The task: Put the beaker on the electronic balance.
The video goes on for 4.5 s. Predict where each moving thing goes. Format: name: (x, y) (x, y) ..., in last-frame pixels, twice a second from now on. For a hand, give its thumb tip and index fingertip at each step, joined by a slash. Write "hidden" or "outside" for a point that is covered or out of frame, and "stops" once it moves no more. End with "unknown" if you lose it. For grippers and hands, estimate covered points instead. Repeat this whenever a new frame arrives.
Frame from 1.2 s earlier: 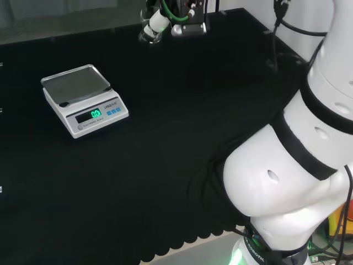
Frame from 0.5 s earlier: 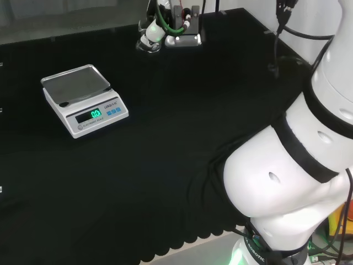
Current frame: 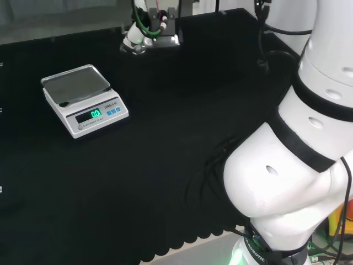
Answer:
clear glass beaker: (135, 38) (109, 34) (79, 44) (57, 55) (56, 70) (61, 71) (65, 75) (67, 79) stops
robot hand: (124, 49)/(134, 28) (99, 47)/(109, 25) (71, 56)/(81, 35) (49, 66)/(59, 46) (47, 81)/(58, 60) (52, 82)/(63, 61) (58, 84)/(68, 64) (62, 86)/(71, 66) (59, 77)/(72, 60) (51, 63)/(69, 50)

